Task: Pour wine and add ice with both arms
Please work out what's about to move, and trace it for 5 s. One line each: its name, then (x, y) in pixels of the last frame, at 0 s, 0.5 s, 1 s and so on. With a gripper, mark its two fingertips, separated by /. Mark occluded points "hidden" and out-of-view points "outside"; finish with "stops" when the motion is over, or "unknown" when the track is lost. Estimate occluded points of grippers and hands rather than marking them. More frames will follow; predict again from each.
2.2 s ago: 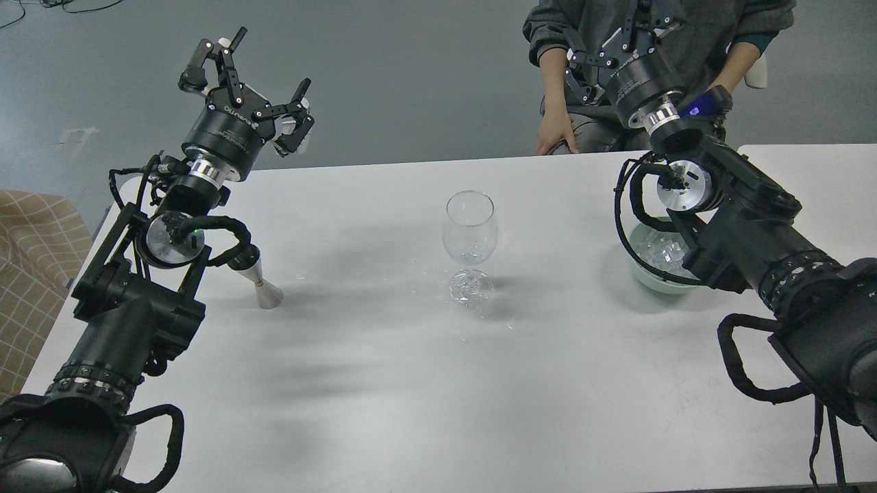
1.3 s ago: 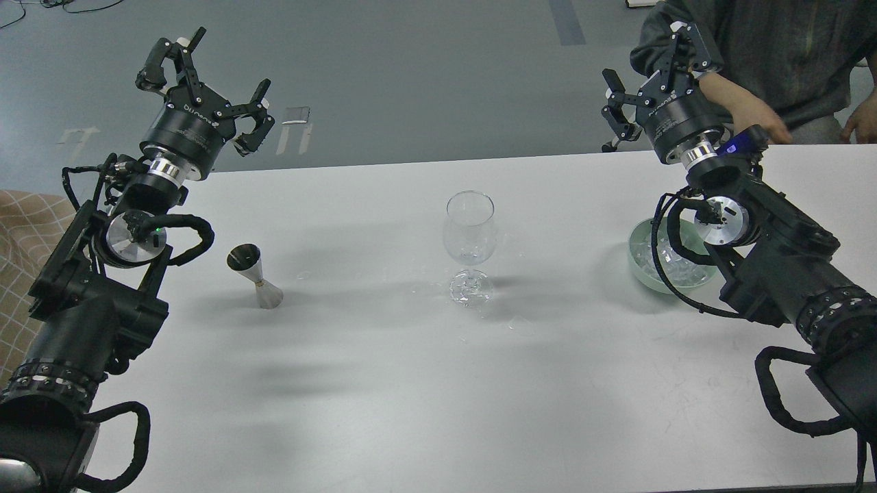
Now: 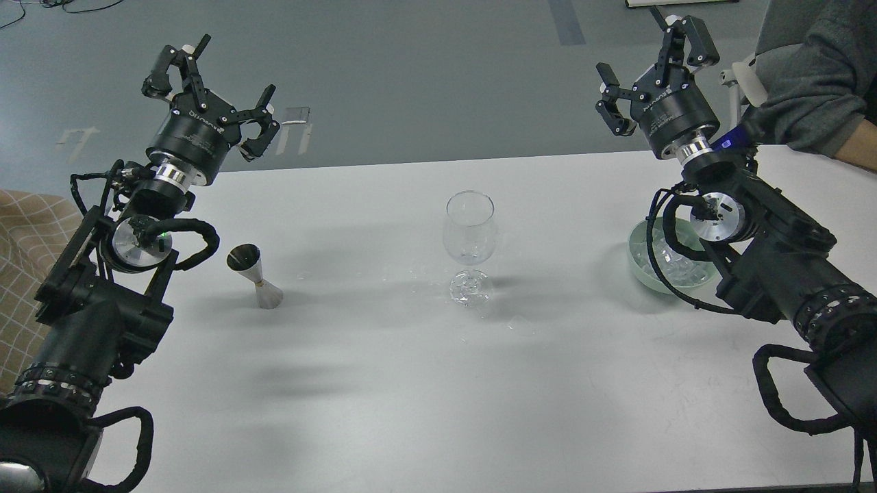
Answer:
robot's left gripper: (206, 39)/(267, 84) (213, 41)/(273, 87) (217, 43)/(276, 89) (227, 42)/(284, 89) (175, 66)/(239, 114) (118, 217)/(187, 252) (184, 292)/(246, 312) (214, 290)/(271, 305) (227, 273)/(281, 288) (240, 266)/(277, 275) (246, 261)/(274, 268)
robot's right gripper: (654, 12)/(603, 64) (655, 12)/(604, 64) (654, 12)/(604, 65) (659, 7)/(608, 60) (658, 12)/(608, 65) (651, 17)/(602, 69) (651, 20)/(602, 71) (651, 23)/(602, 75) (648, 28)/(601, 79) stops

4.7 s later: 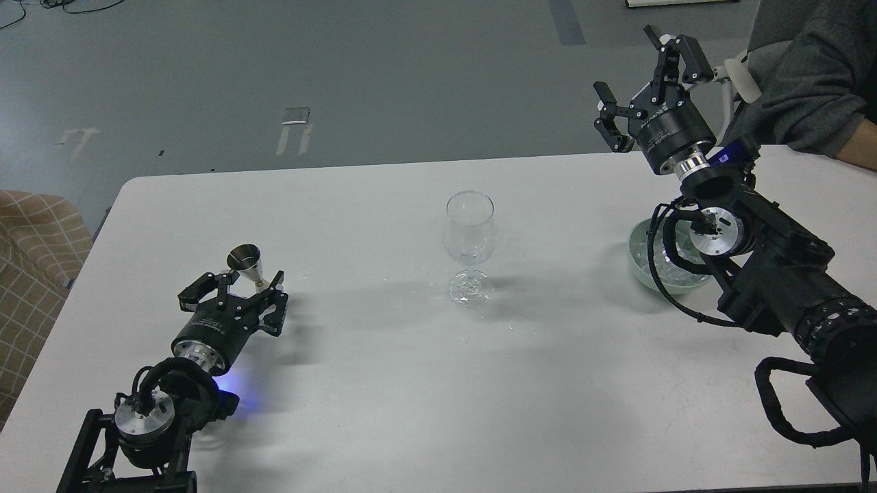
steel jigger: (256, 277) (257, 275) (259, 269) (260, 242) (288, 214) (331, 202) (359, 197) (379, 189) (394, 184) (402, 189) (409, 193)
robot's left gripper: (241, 262)/(277, 272) (251, 263)/(268, 268) (259, 263)/(259, 263) (262, 241)/(262, 241) (292, 208)/(292, 208) (341, 200)/(341, 200) (361, 188)/(361, 188) (393, 188)/(393, 188) (399, 179)/(399, 179) (407, 185)/(407, 185) (415, 190)/(415, 190)

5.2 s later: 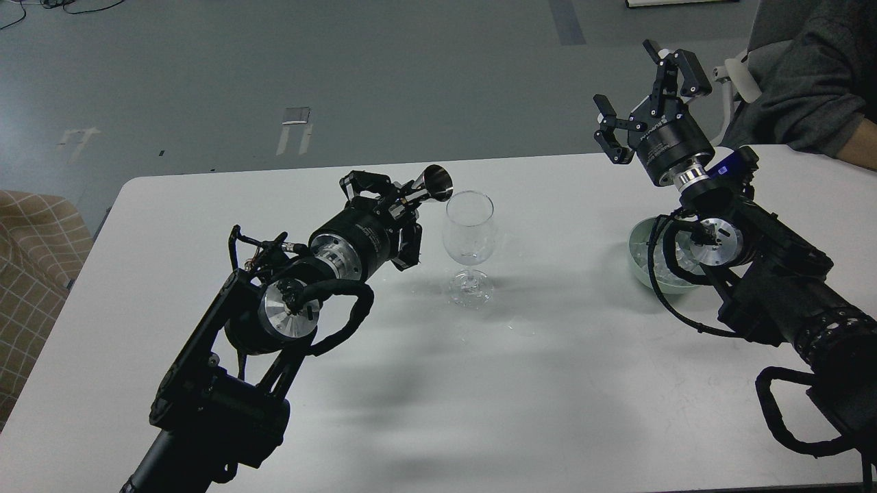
steel jigger: (411, 194) (414, 197) (417, 200) (417, 199) (418, 198) (416, 196) (414, 193) (414, 192) (416, 183) (418, 173) (423, 169)
robot's left gripper: (414, 189)/(414, 189) (417, 193)/(417, 193) (416, 194)/(416, 194) (413, 191)/(413, 191) (415, 191)/(415, 191) (412, 188)/(412, 188) (409, 185)/(409, 185) (411, 184)/(411, 184) (414, 176)/(414, 176) (413, 164)/(413, 164) (419, 161)/(419, 161)

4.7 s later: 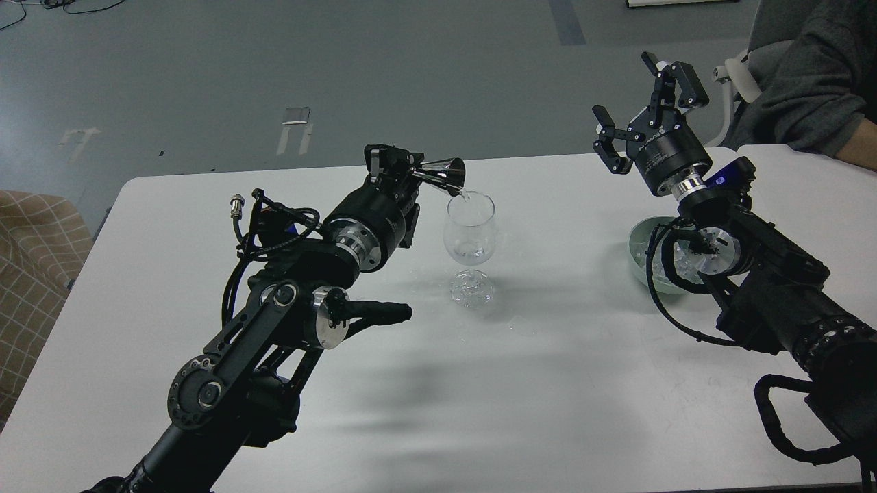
steel jigger: (423, 171) (422, 167) (433, 162) (424, 155) (361, 101) (236, 148) (227, 212) (225, 252) (231, 262) (234, 269) (238, 272)
robot's left gripper: (419, 162)/(419, 162) (416, 155)/(416, 155) (432, 149)/(432, 149) (425, 143)/(425, 143) (359, 88)/(359, 88) (239, 146)/(239, 146) (220, 222)/(220, 222) (221, 247)/(222, 247) (225, 256)/(235, 258) (226, 258)/(246, 263) (226, 259)/(250, 264)

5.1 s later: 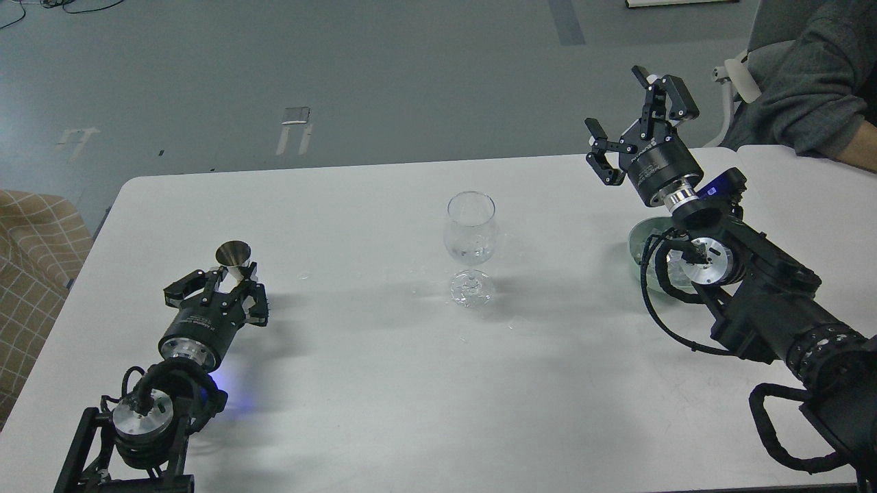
robot's left gripper: (227, 259)/(251, 264) (212, 260)/(264, 271) (212, 266)/(269, 279) (201, 296)/(259, 309) (89, 264)/(158, 282) (5, 59)/(80, 118) (161, 13)/(212, 77) (186, 26)/(234, 88) (196, 27)/(245, 88) stops
robot's right gripper: (635, 72)/(591, 120) (635, 73)/(590, 120) (634, 74)/(590, 121) (634, 74)/(590, 121) (637, 72)/(593, 119) (627, 46)/(593, 101) (701, 38)/(709, 77) (679, 206)/(721, 189) (662, 262)/(693, 243) (654, 270)/(682, 254) (655, 263)/(666, 257)

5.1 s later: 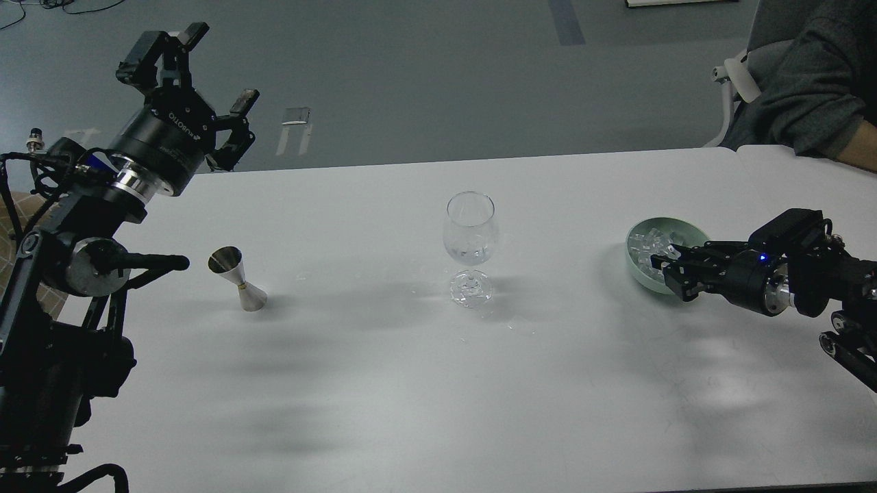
clear ice cube: (665, 255) (700, 226) (715, 90) (553, 87) (484, 184) (460, 194) (464, 215) (468, 238) (470, 248) stops
robot's left gripper: (200, 26)/(250, 87) (200, 24)/(250, 86) (203, 21)/(253, 83) (205, 20)/(254, 82) (207, 19)/(257, 81) (208, 18)/(258, 81) (207, 18)/(257, 81) (205, 17)/(256, 80) (200, 8)/(251, 72) outside/(261, 54) (234, 32)/(285, 84)
robot's right gripper: (658, 263)/(662, 261) (698, 221)/(698, 221) (711, 55)/(711, 55) (540, 76)/(540, 76) (481, 188)/(481, 188) (458, 195)/(459, 194) (459, 207)/(467, 185) (457, 207)/(468, 177) outside outside outside

